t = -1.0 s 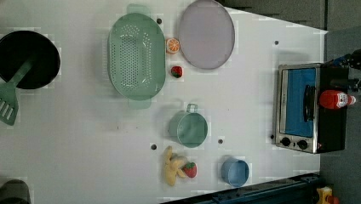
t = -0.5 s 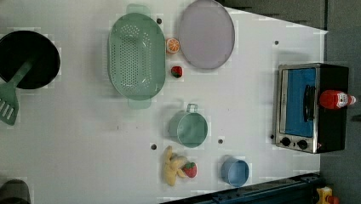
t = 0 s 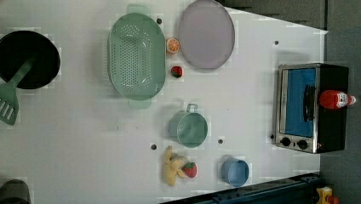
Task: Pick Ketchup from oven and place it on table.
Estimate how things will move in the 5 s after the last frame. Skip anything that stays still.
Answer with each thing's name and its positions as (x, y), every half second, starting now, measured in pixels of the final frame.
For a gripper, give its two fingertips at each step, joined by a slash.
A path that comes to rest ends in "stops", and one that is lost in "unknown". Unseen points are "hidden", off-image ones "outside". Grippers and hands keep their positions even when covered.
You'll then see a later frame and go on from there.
red ketchup bottle: (336, 100) (336, 100) (336, 99) (337, 98) (337, 97) (344, 96) hidden hidden (305, 79) (271, 95) (252, 101)
black robot gripper: outside outside outside outside (336, 86)/(338, 108) (343, 86)/(345, 109) outside outside (284, 76)/(315, 96) (253, 92)/(279, 108) (237, 98)/(257, 112)

